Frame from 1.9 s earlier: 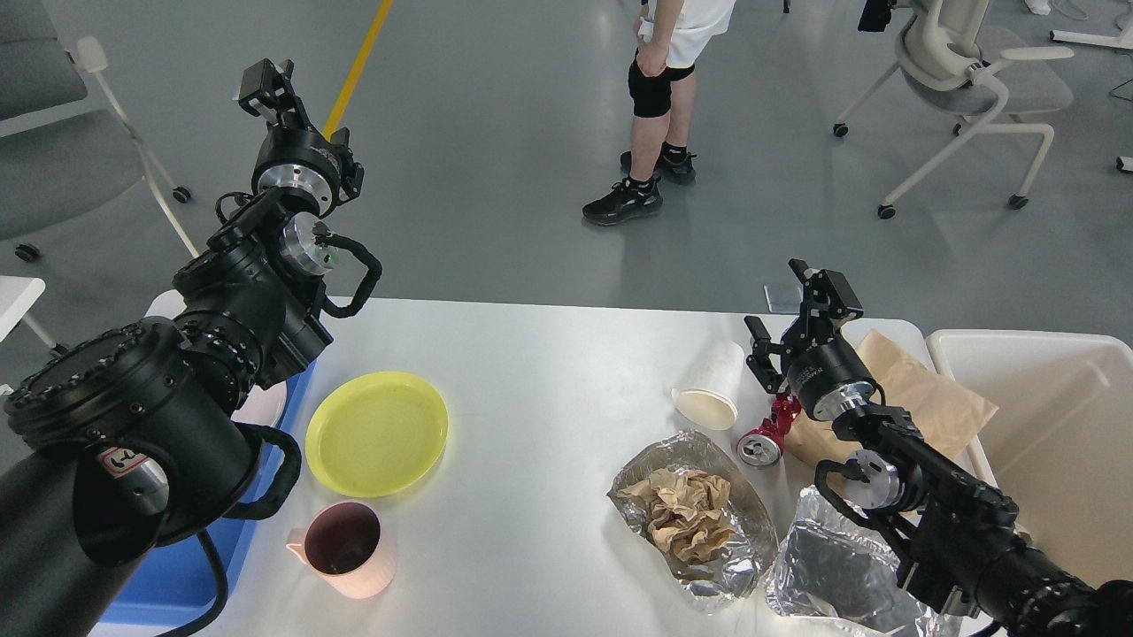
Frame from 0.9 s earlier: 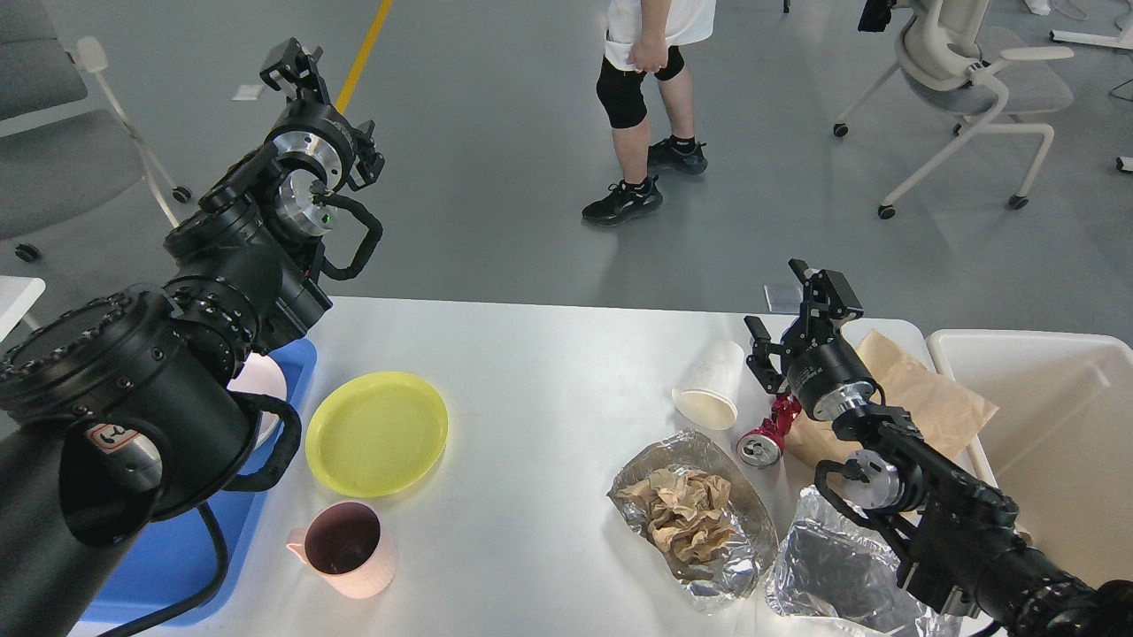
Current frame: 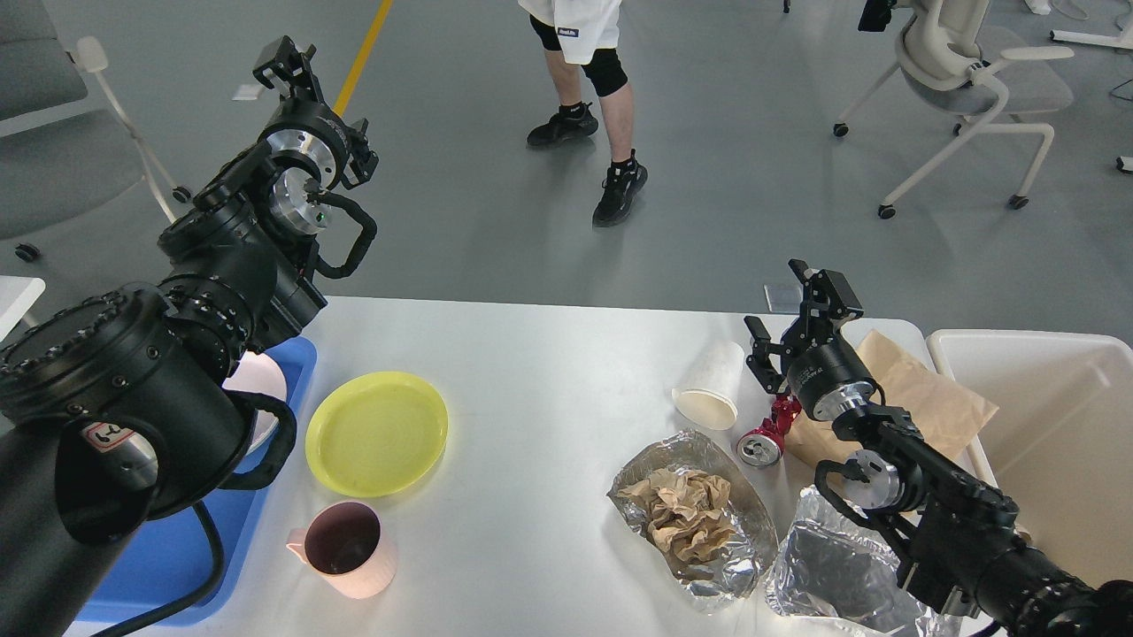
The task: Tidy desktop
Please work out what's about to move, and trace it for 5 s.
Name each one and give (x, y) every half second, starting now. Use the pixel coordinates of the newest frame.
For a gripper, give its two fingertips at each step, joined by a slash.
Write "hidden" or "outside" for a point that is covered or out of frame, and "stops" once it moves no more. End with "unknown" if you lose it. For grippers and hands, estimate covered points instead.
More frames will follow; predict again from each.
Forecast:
robot's left gripper: (312, 55)/(359, 121) (305, 36)/(352, 104) (340, 30)/(344, 104) (426, 15)/(377, 66) (401, 57)/(333, 77) (423, 70)/(352, 82) (456, 169)/(387, 173) (454, 143)/(382, 144) (470, 160)/(398, 158) (459, 229)/(386, 227) (426, 351)/(356, 345)

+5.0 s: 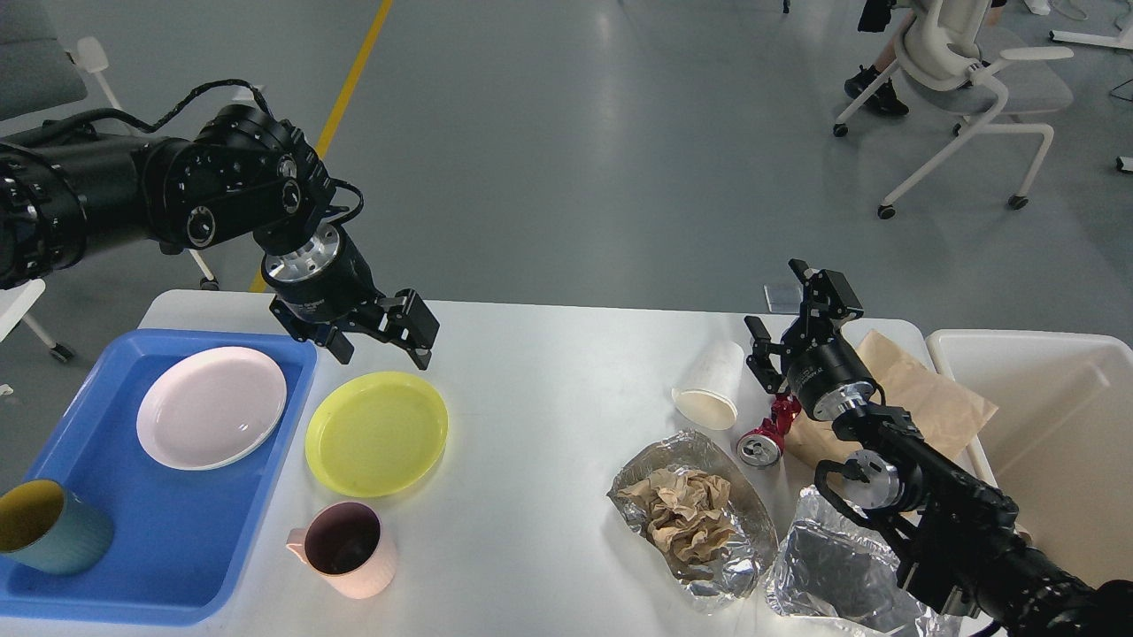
pink mug: (345, 549) (345, 549) (345, 549) (345, 549) (345, 549) (333, 546) (328, 545) (326, 551) (320, 554) (299, 572) (298, 538)
robot's left gripper: (427, 349)/(356, 343) (407, 449)/(335, 441) (410, 507)/(339, 498) (412, 567)/(341, 556) (403, 542)/(335, 529) (419, 525)/(353, 511) (402, 552)/(341, 539) (372, 580)/(334, 570) (347, 575)/(327, 569) (314, 582)/(314, 582) (315, 566)/(315, 566)

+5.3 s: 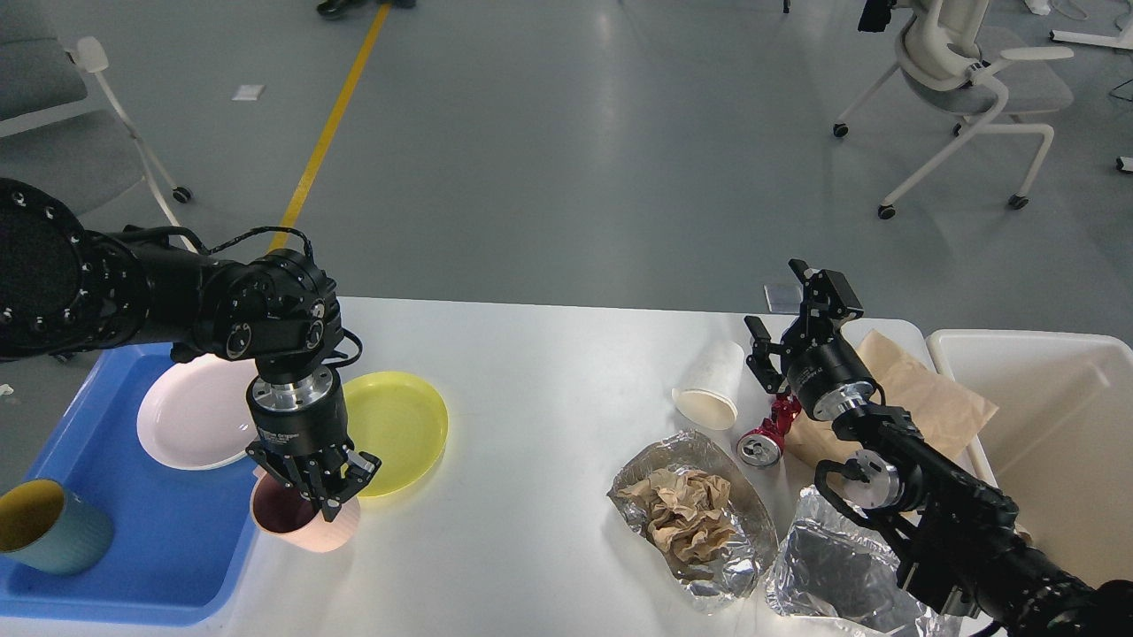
pink mug: (304, 506) (272, 456) (201, 481) (141, 534) (146, 573) stops
robot's left gripper: (328, 514)/(328, 514) (322, 446)/(322, 446) (198, 475)/(198, 475) (171, 529)/(171, 529) (174, 572)/(171, 572) (197, 567)/(147, 566) (209, 543)/(124, 541) (199, 418)/(108, 414) (302, 336)/(217, 322) (389, 304)/(307, 283) (398, 352)/(320, 332)

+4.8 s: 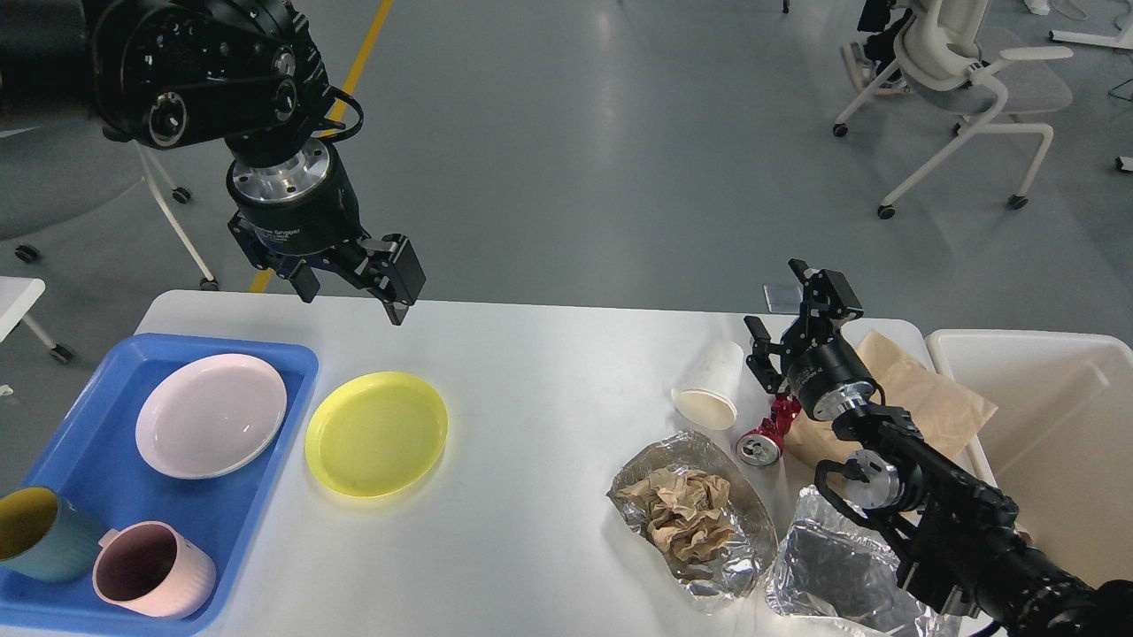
yellow plate: (377, 434) (377, 434) (377, 434) (377, 434) (377, 434) (377, 434) (377, 434) (378, 435) (368, 448) (353, 467) (356, 478)
robot's left gripper: (399, 312)/(319, 290) (398, 418)/(325, 400) (423, 404)/(360, 390) (440, 446)/(380, 435) (461, 453)/(403, 441) (445, 458)/(390, 445) (437, 467)/(400, 459) (431, 479)/(404, 473) (426, 478)/(410, 474) (424, 483)/(412, 481) (421, 489)/(421, 489)

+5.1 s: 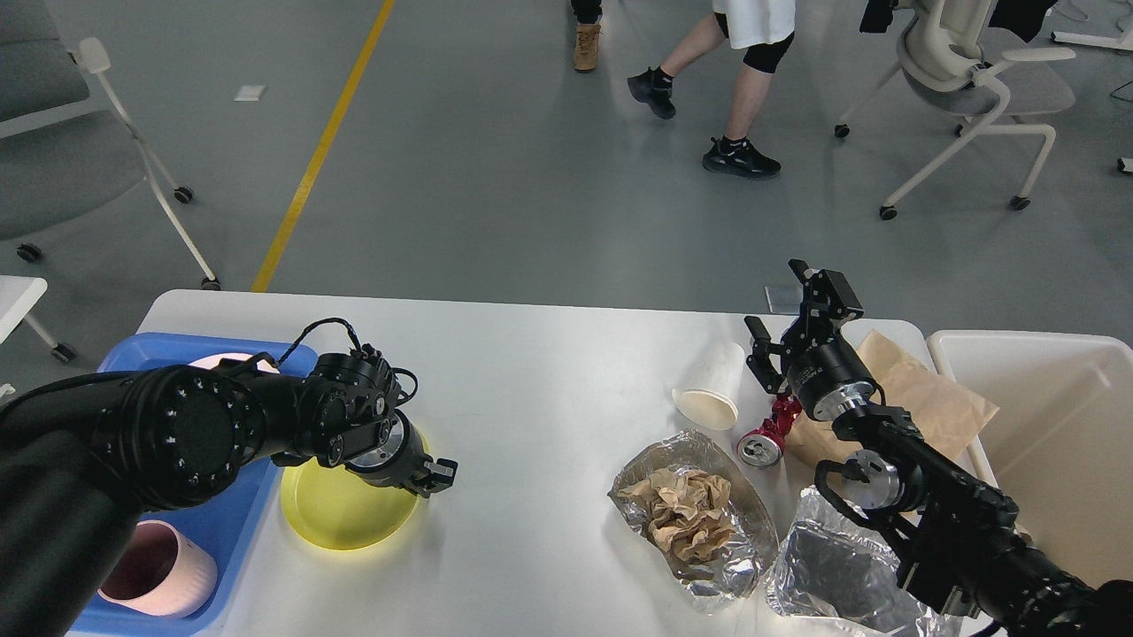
yellow plate: (356, 481) (373, 466) stops
robot's left gripper: (423, 486)/(423, 486) (440, 460)/(440, 460) (440, 465)/(440, 465) (437, 459)/(437, 459) (432, 468)/(432, 468) (351, 448)/(349, 447) (359, 348)/(298, 332) (325, 292)/(234, 278) (337, 316)/(253, 305) (411, 400)/(344, 386) (449, 466)/(384, 449)

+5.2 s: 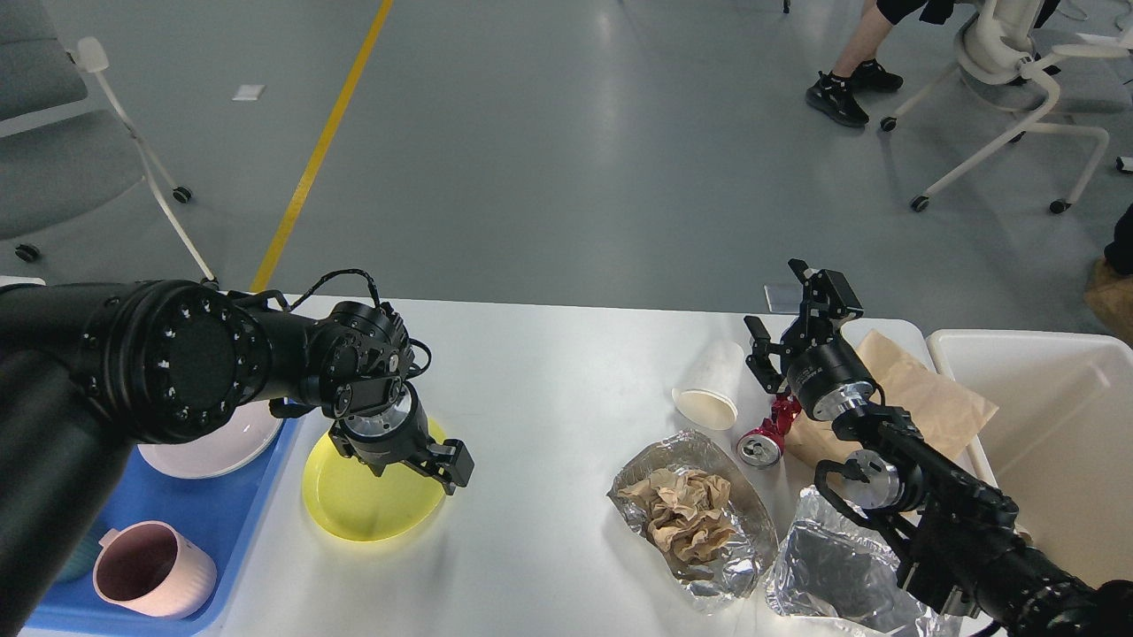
yellow plate: (377, 472) (377, 472) (377, 472) (377, 472) (377, 482) (356, 511) (366, 515) (390, 510) (366, 476) (347, 398) (320, 356)
robot's left gripper: (449, 486)/(384, 469) (456, 531)/(391, 514) (445, 513)/(384, 490) (447, 534)/(395, 498) (431, 545)/(406, 527) (404, 553)/(404, 553) (403, 553)/(403, 553) (449, 530)/(449, 530) (421, 507)/(421, 507) (426, 400)/(426, 400) (358, 357)/(358, 357)

